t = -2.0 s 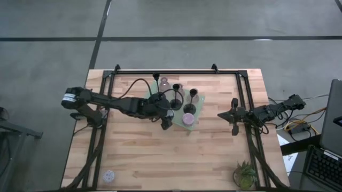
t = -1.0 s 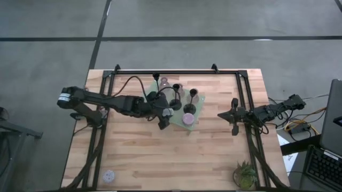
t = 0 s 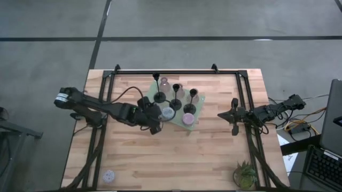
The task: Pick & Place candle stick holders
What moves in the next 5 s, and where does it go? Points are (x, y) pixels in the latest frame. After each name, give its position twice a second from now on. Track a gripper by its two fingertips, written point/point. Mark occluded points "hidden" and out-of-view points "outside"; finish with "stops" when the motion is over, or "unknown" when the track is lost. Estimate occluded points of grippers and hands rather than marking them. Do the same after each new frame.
robot's left gripper: (158, 108)/(162, 117) (160, 106)/(164, 115) (160, 110)/(163, 119) (145, 128)/(148, 137) (131, 140)/(136, 151) (118, 154)/(124, 166) (108, 163)/(118, 173) (107, 172)/(117, 180) (105, 175)/(115, 185) (104, 177)/(114, 187) (103, 178)/(111, 187)

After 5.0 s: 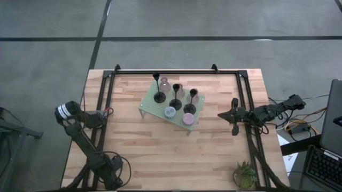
lavender patterned candle tin: hidden hidden hidden hidden hidden (142, 117) (145, 114) (149, 111) (150, 110) (154, 107) (155, 107)
robot's left gripper: (103, 178)/(111, 187) (106, 177)/(113, 186) (115, 164)/(122, 172) (127, 149)/(133, 157) (139, 130)/(145, 136) (144, 114)/(152, 118) (146, 108)/(154, 110) (150, 107)/(157, 111) (151, 106)/(159, 110) stops

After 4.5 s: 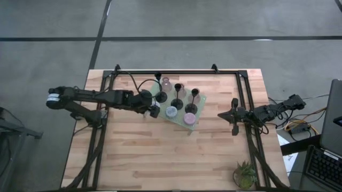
robot's left gripper: (151, 106)/(160, 110) (151, 105)/(160, 109) (152, 104)/(161, 109) (151, 103)/(158, 109) (149, 114)/(155, 123) (151, 118)/(156, 129) (149, 111)/(157, 120) (151, 116)/(153, 119) (150, 124)/(151, 124) (135, 122)/(135, 123) (132, 115)/(132, 115)

